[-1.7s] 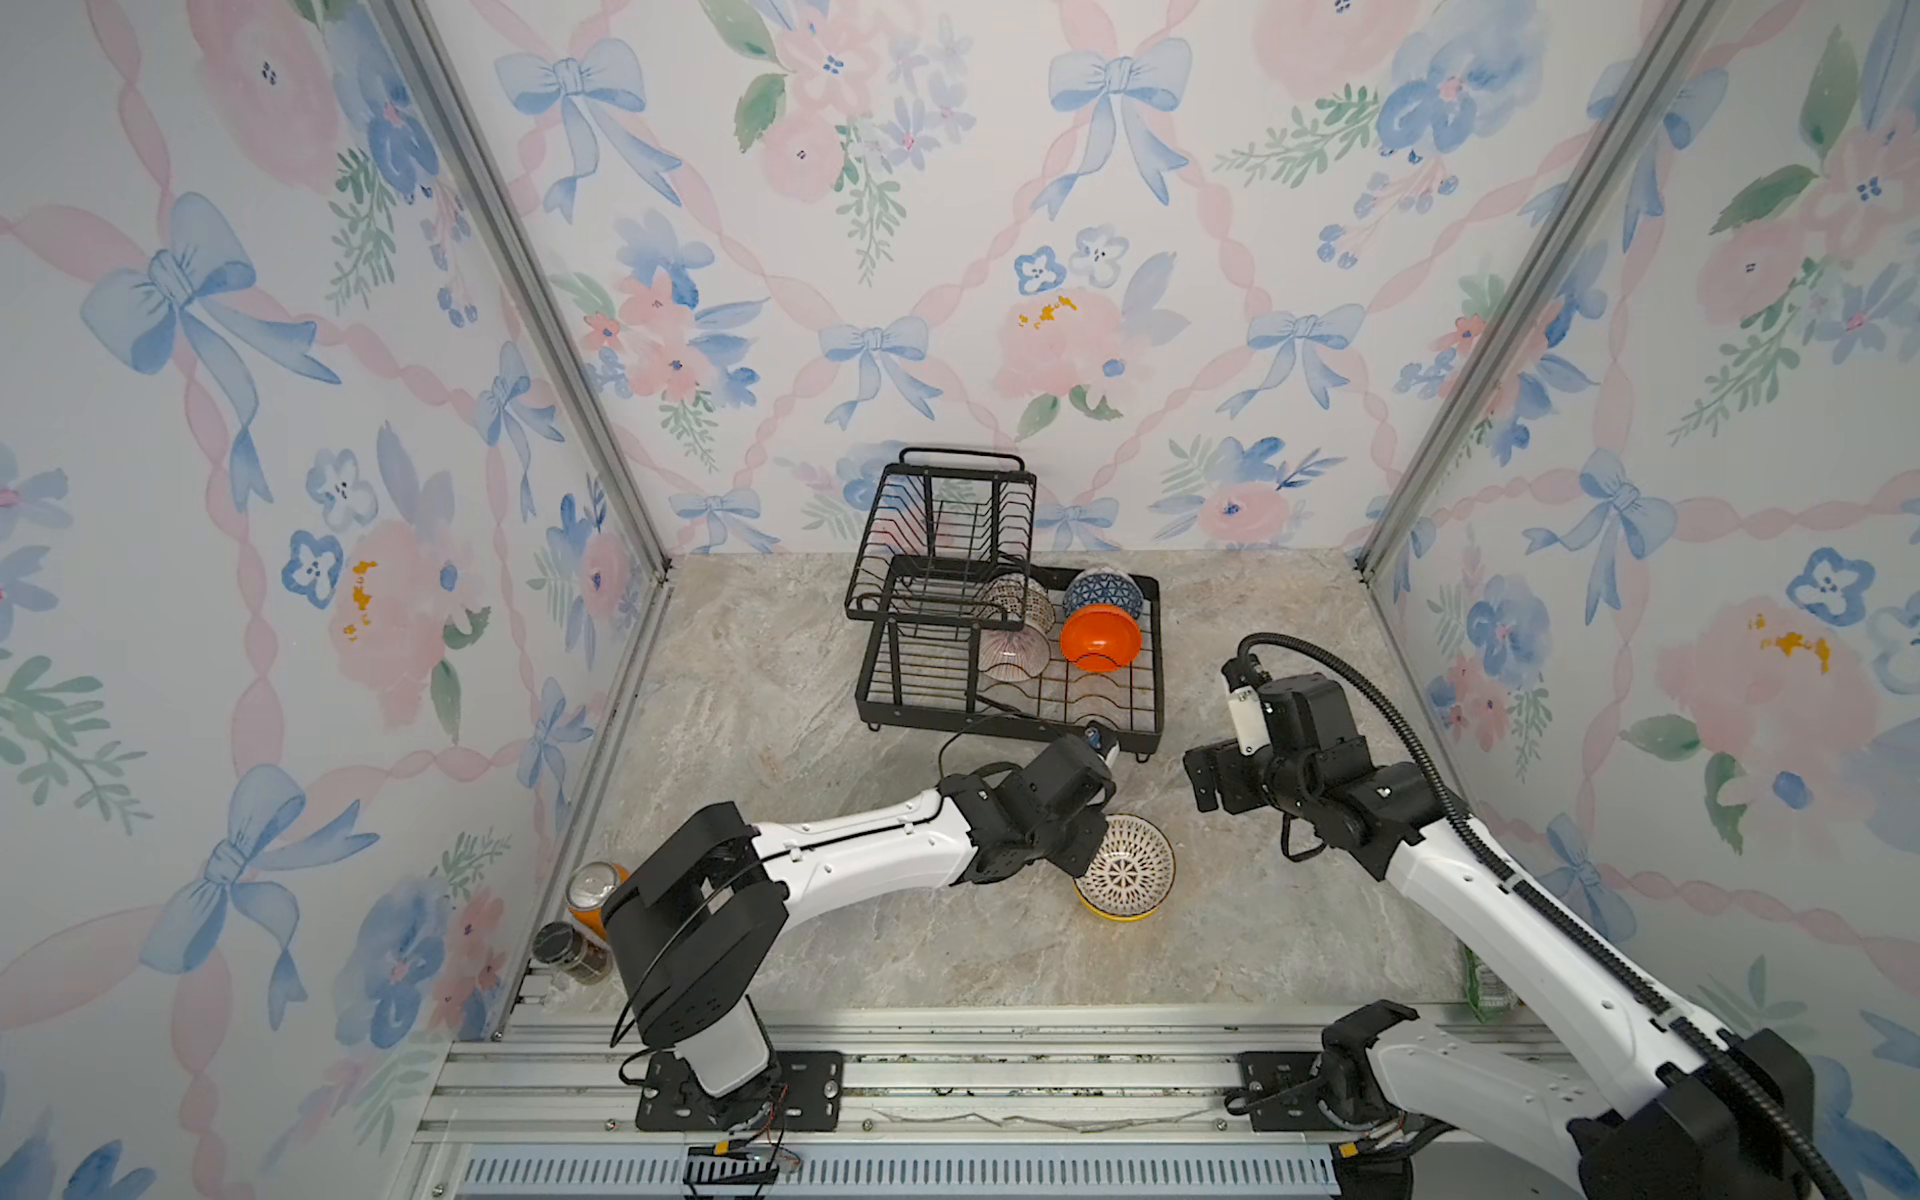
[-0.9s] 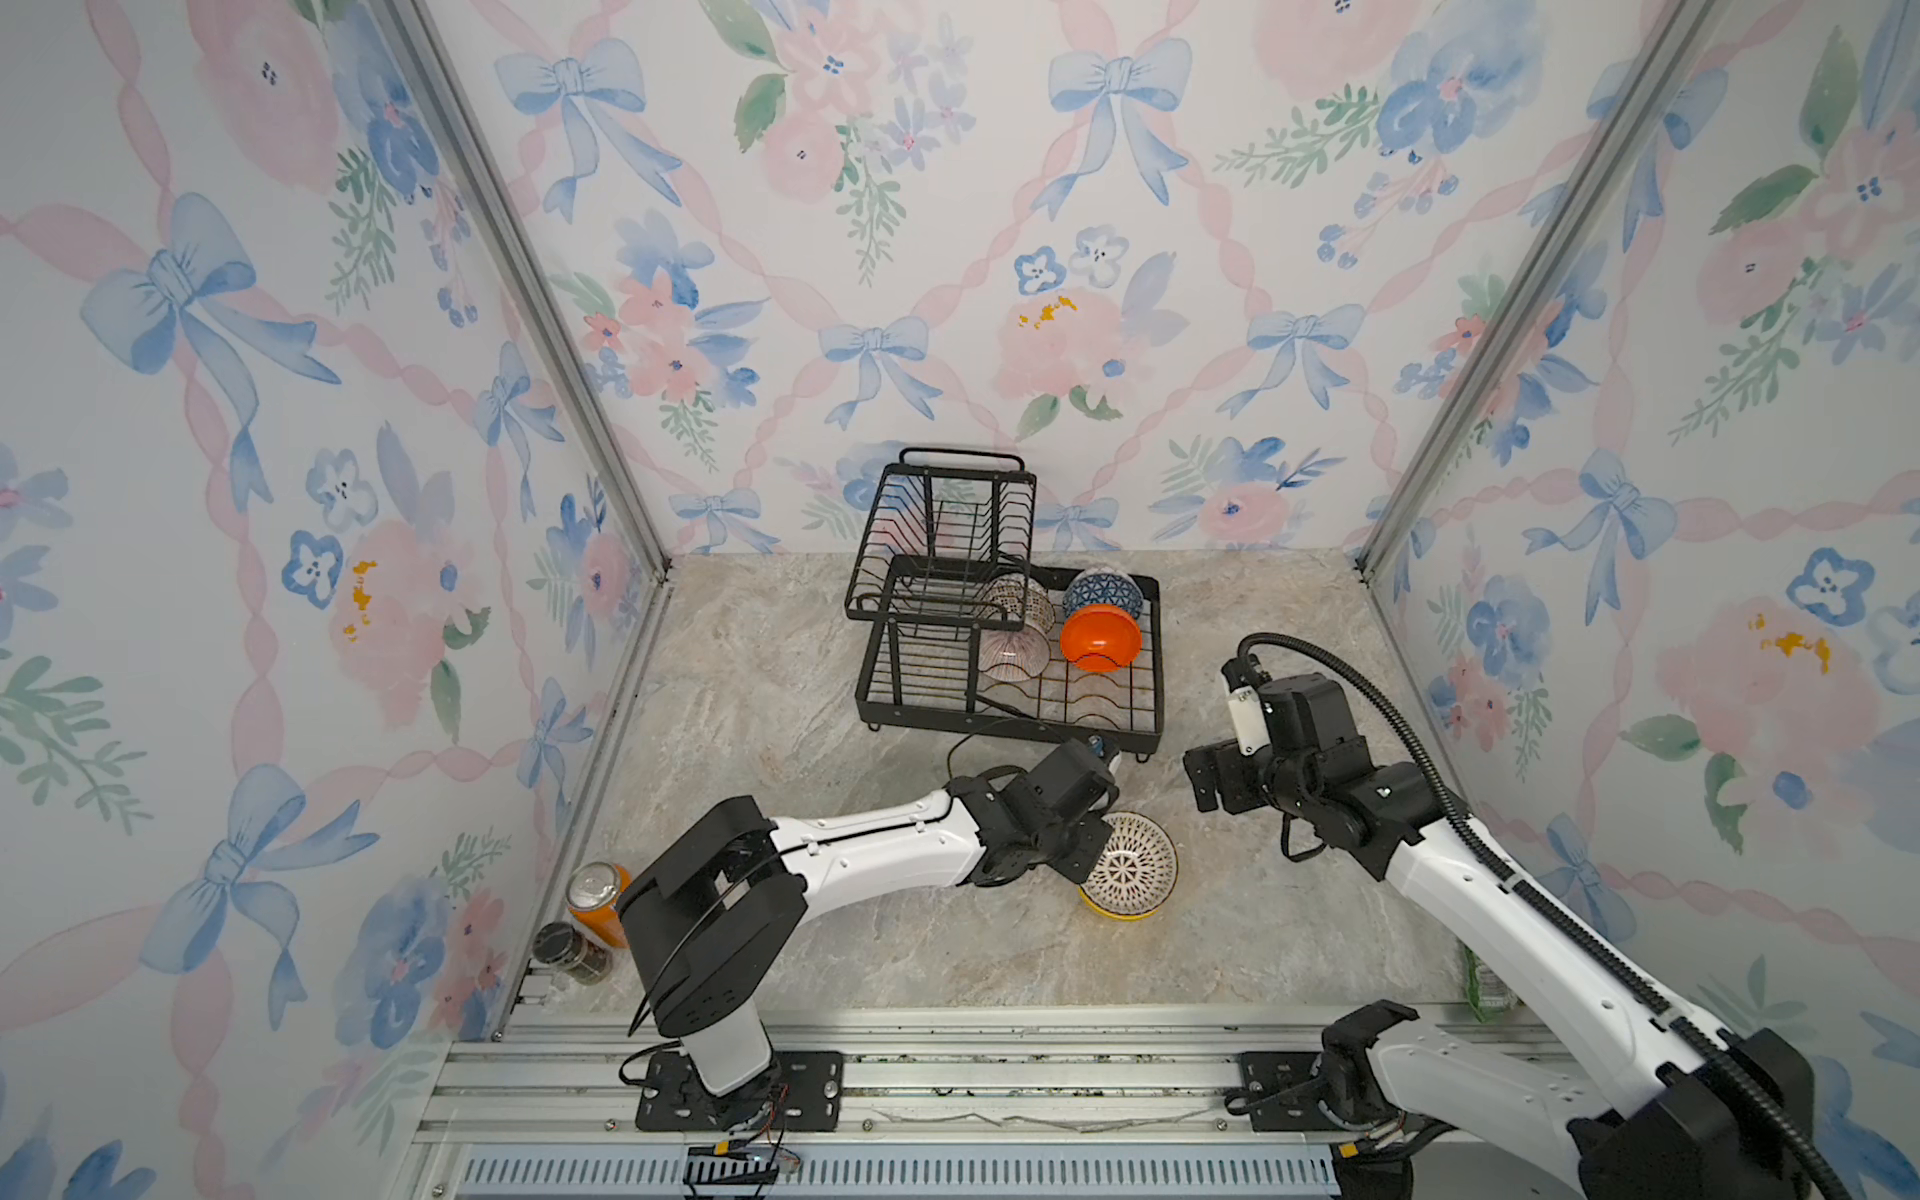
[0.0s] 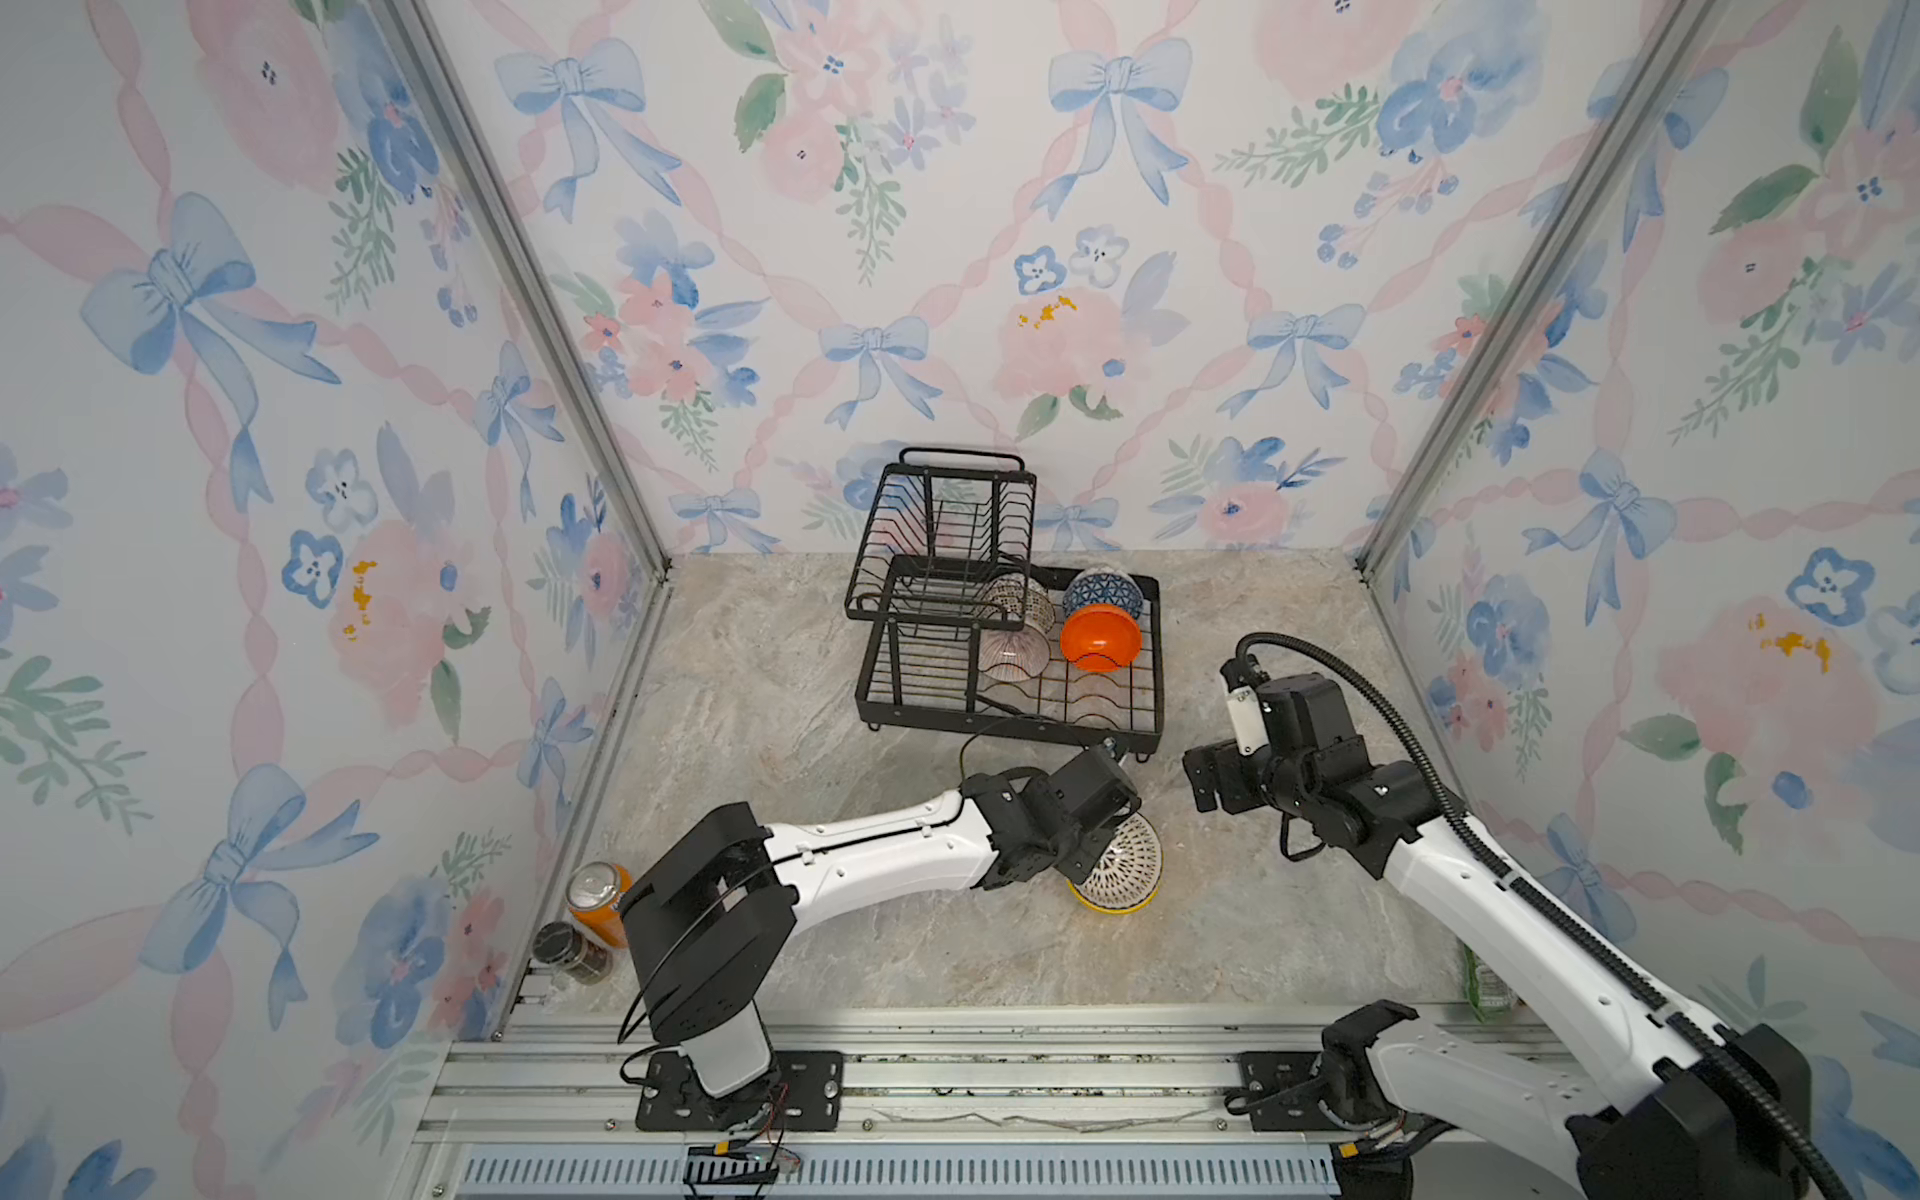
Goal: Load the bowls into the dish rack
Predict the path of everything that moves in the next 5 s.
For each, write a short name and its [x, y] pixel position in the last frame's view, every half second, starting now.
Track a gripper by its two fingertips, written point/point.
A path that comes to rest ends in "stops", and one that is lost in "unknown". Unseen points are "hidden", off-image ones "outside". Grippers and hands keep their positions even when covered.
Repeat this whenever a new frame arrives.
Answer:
white patterned bowl: [1110, 858] [1110, 858] [1114, 863] [1115, 853] [1114, 834] [1102, 789] [1084, 731] [1078, 722] [1075, 730] stops
robot's left gripper: [1076, 823]/[1078, 825] [1072, 821]/[1098, 840] [1082, 834]/[1087, 838] [1082, 836]/[1085, 838] [1077, 816]/[1080, 818] [1064, 760]/[1068, 762] [1037, 705]/[1040, 706] stops
robot's right gripper: [1187, 763]/[1263, 742] [1187, 763]/[1262, 742] [1187, 763]/[1262, 742] [1187, 763]/[1262, 742] [1188, 762]/[1264, 741] [1188, 740]/[1262, 719] [1113, 755]/[1181, 730] [1069, 724]/[1141, 707] [1081, 716]/[1120, 708] [1092, 716]/[1107, 712] [1096, 716]/[1110, 711]

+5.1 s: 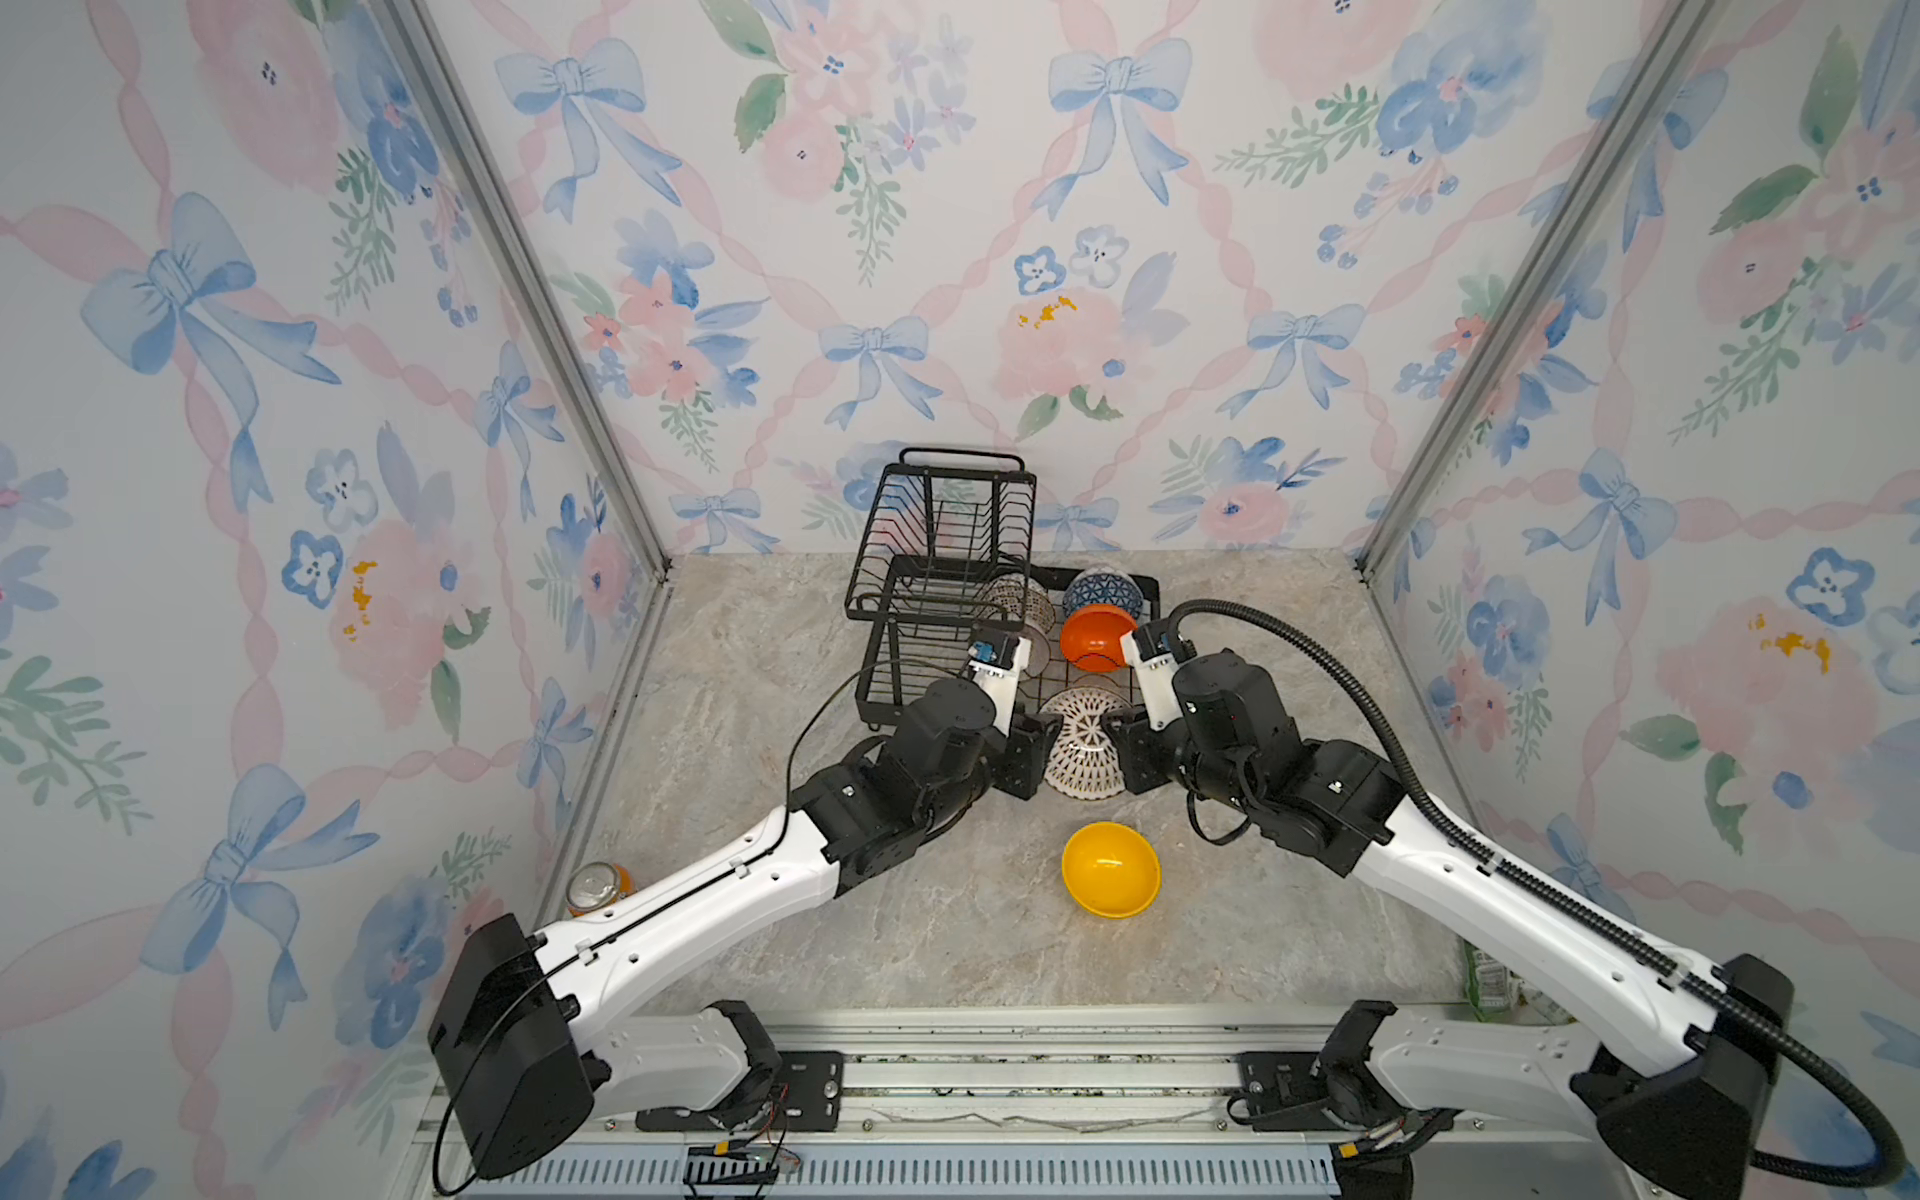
white patterned bowl: [1083, 741] [1083, 738] [1081, 730] [1071, 707] [1058, 688] [1039, 680] [1026, 678] stops
robot's left gripper: [1026, 710]/[1062, 722] [974, 697]/[1050, 722] [932, 704]/[1007, 722] [915, 712]/[988, 727] [901, 715]/[973, 727] [885, 716]/[957, 726] stops
robot's right gripper: [1103, 720]/[1116, 715] [1108, 722]/[1121, 715] [1097, 685]/[1106, 674] [1075, 661]/[1081, 650] [1066, 651]/[1069, 640] [1065, 640]/[1069, 629] [1055, 637]/[1060, 628] [1045, 637]/[1050, 627] [1036, 630]/[1042, 621] [1022, 642]/[1028, 634] [1014, 655]/[1020, 647]

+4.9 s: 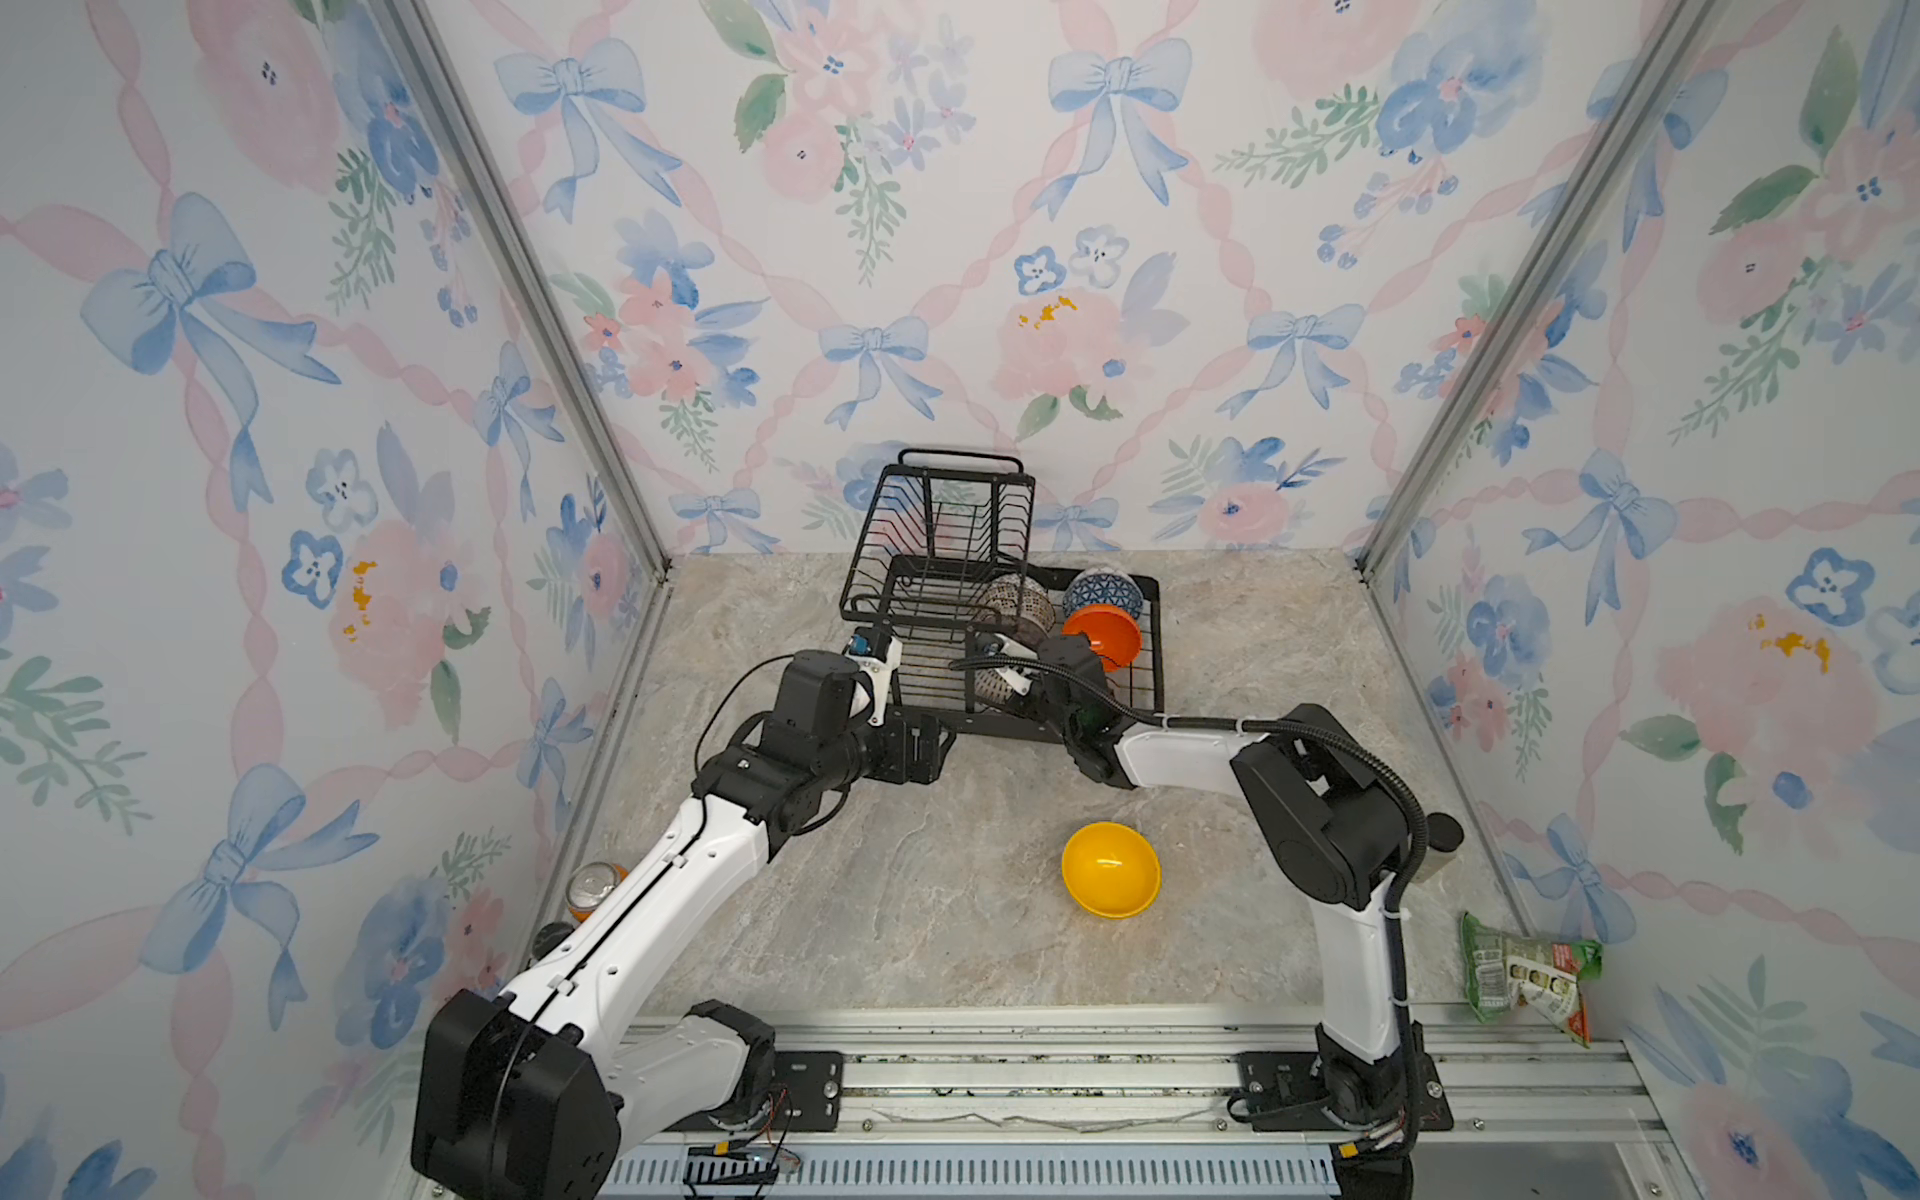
robot's left gripper: [884, 723]/[953, 733] [885, 724]/[954, 734] [886, 724]/[955, 734] [886, 725]/[955, 735] [886, 726]/[955, 736] [884, 732]/[953, 742] [933, 763]/[1006, 788] [991, 831]/[1064, 865] [1034, 856]/[1106, 888] [1053, 869]/[1120, 899] [1074, 882]/[1113, 898]
robot's right gripper: [1014, 653]/[1020, 645] [1017, 661]/[1024, 652] [1017, 674]/[1036, 649] [1022, 684]/[1059, 633] [1040, 684]/[1083, 626] [1059, 687]/[1107, 627] [1104, 720]/[1167, 663] [1164, 708]/[1239, 671] [1158, 722]/[1230, 685] stops

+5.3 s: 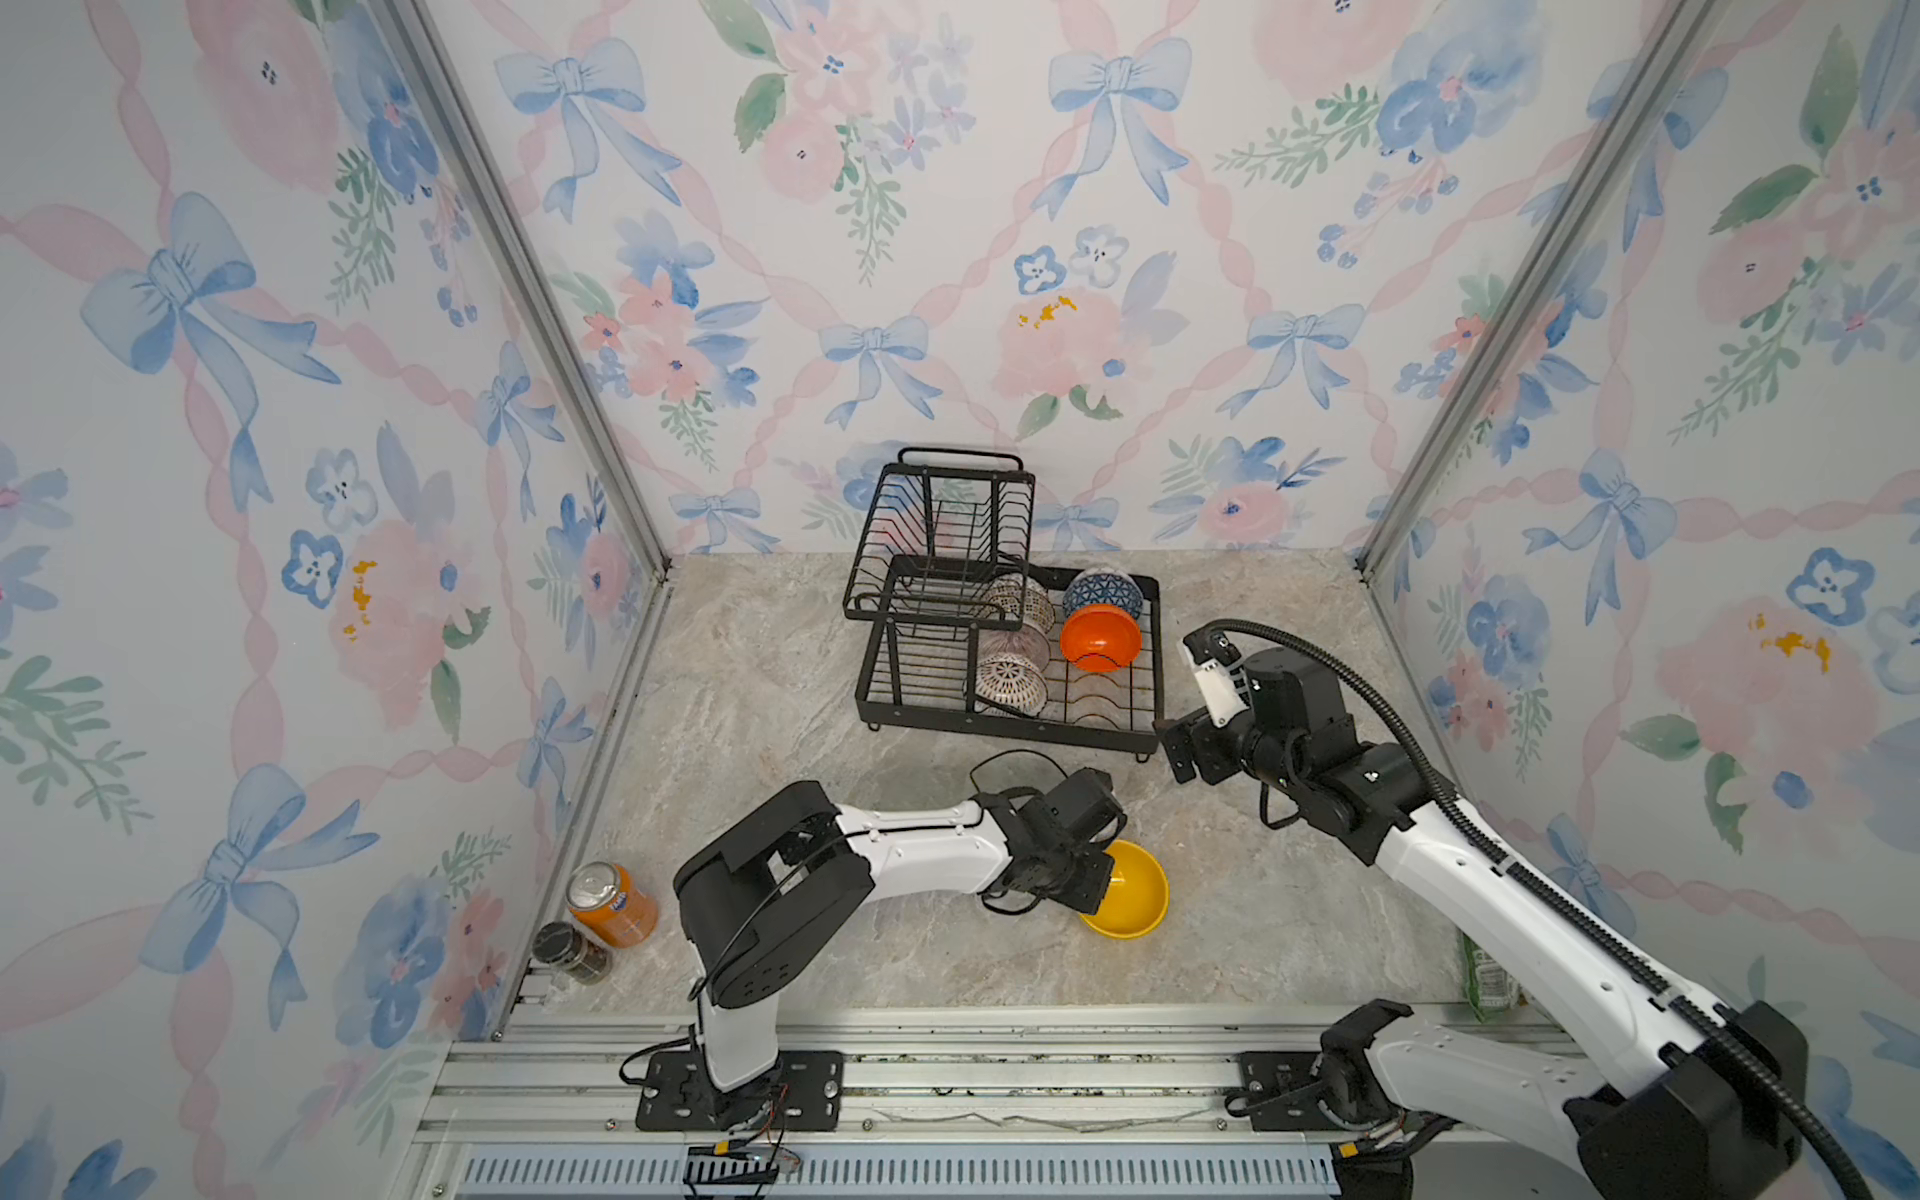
yellow bowl: [1119, 888] [1104, 891] [1090, 857] [1063, 807] [1045, 757] [1053, 744] [1060, 732] [1066, 730] [1072, 732] [1080, 726] [1103, 700]
robot's left gripper: [1081, 882]/[1103, 891] [1073, 878]/[1080, 881] [1057, 843]/[1063, 845] [1029, 787]/[1035, 789] [1004, 734]/[1010, 735] [1009, 724]/[1014, 725] [1025, 710]/[1031, 710] [1030, 711]/[1036, 712] [1040, 710]/[1045, 712] [1043, 712]/[1054, 715] [991, 699]/[1066, 727]
robot's right gripper: [1157, 726]/[1229, 689] [1158, 728]/[1230, 691] [1158, 731]/[1230, 694] [1156, 719]/[1230, 688] [1131, 716]/[1206, 688] [1090, 720]/[1164, 689] [1062, 718]/[1136, 693] [1069, 717]/[1120, 701] [1085, 713]/[1104, 707] [1092, 712]/[1109, 707] [1131, 673]/[1144, 667]

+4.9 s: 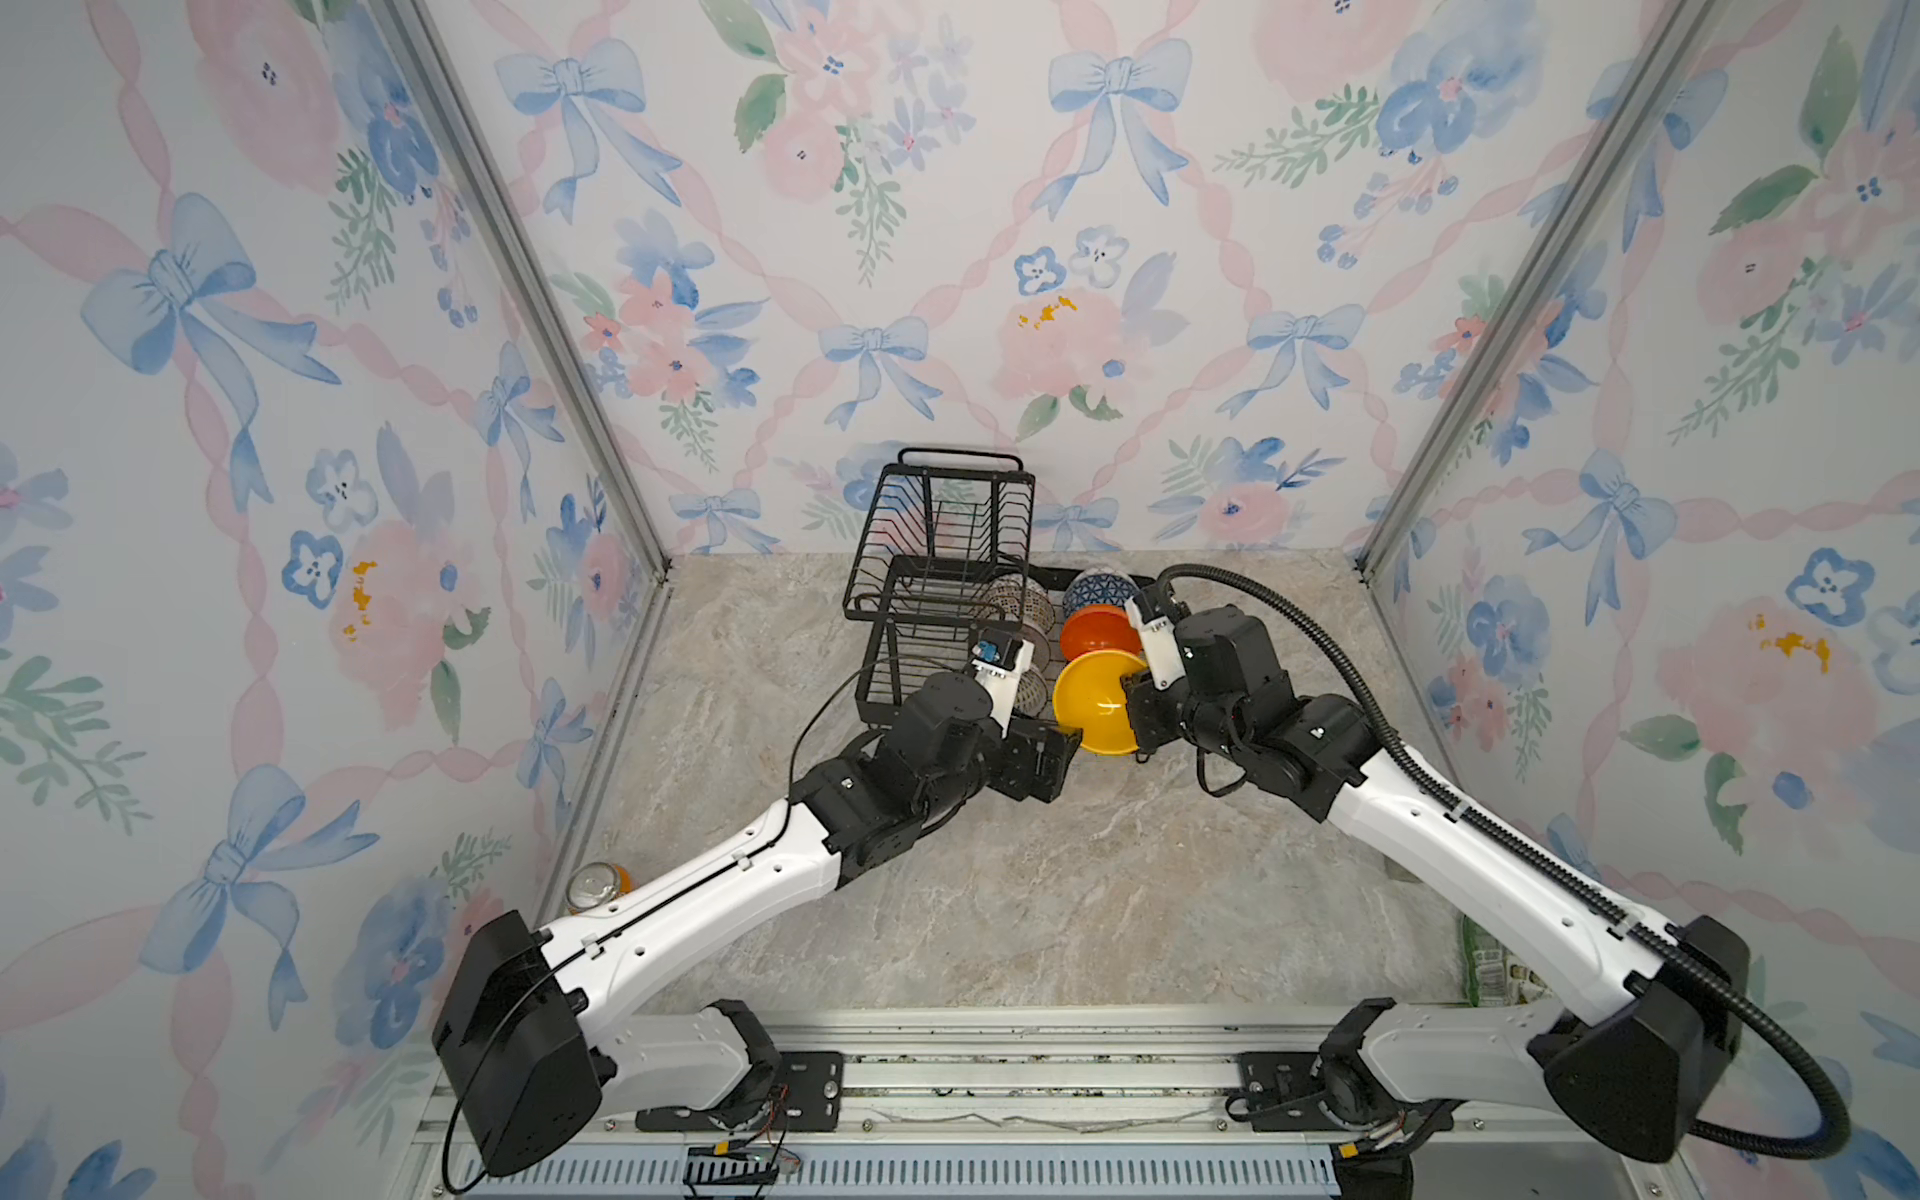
robot's left gripper: [1004, 705]/[1079, 735] [930, 705]/[1006, 726] [908, 727]/[981, 745] [897, 735]/[971, 752] [888, 737]/[961, 752] [886, 738]/[959, 753] [885, 738]/[958, 753] [885, 738]/[958, 753] [884, 737]/[957, 753] [882, 737]/[955, 752] [831, 718]/[911, 730]
robot's right gripper: [1125, 680]/[1139, 675] [1130, 657]/[1142, 649] [1125, 629]/[1134, 621] [1118, 641]/[1124, 634] [1127, 635]/[1133, 629] [1120, 641]/[1126, 634] [1111, 654]/[1116, 647] [1111, 665]/[1120, 654] [1106, 686]/[1133, 648] [1106, 688]/[1150, 631] [1146, 693]/[1210, 646]

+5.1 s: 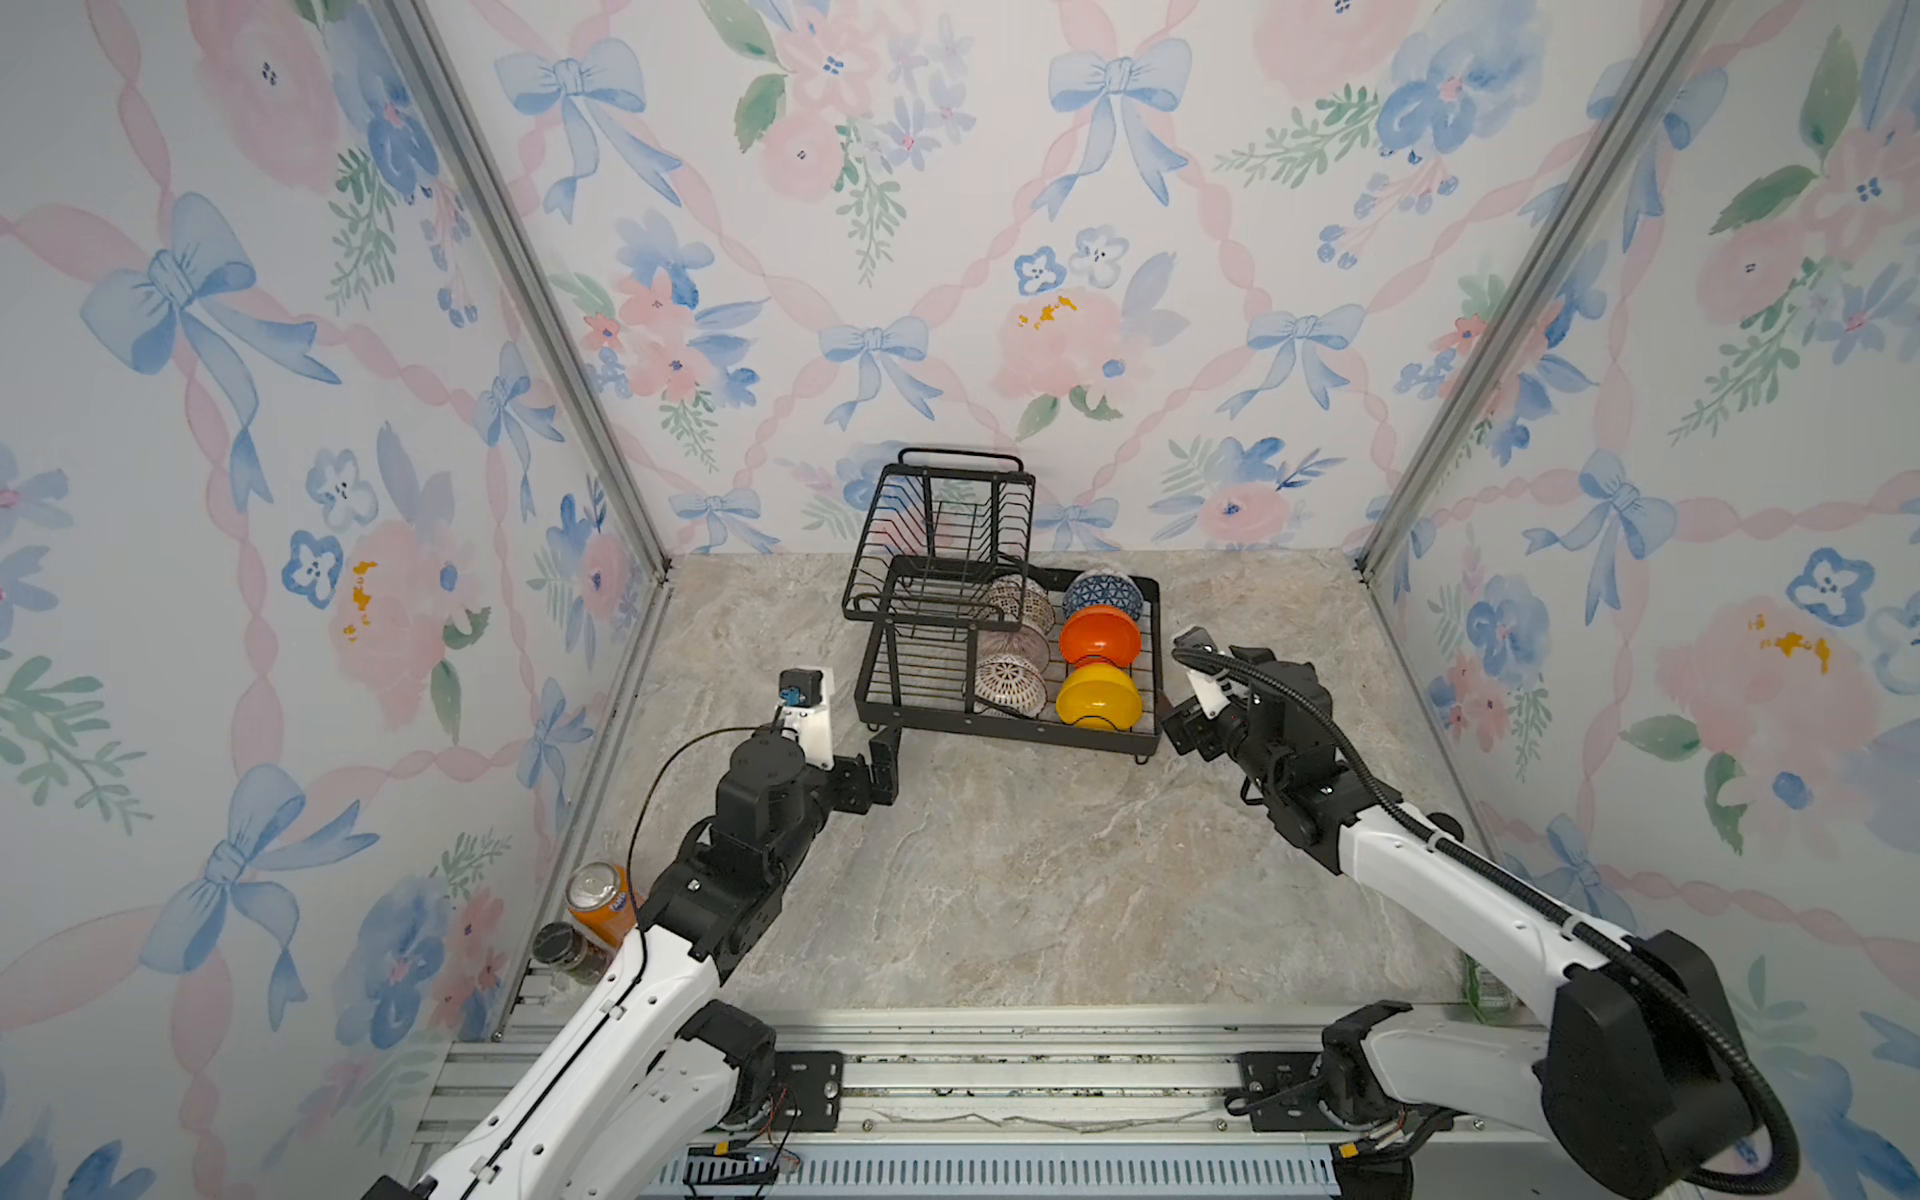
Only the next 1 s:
robot's left gripper: [819, 717]/[898, 726] [729, 746]/[807, 731] [736, 747]/[809, 740]
robot's right gripper: [1164, 693]/[1232, 651] [1263, 734]/[1344, 740] [1242, 726]/[1318, 732]

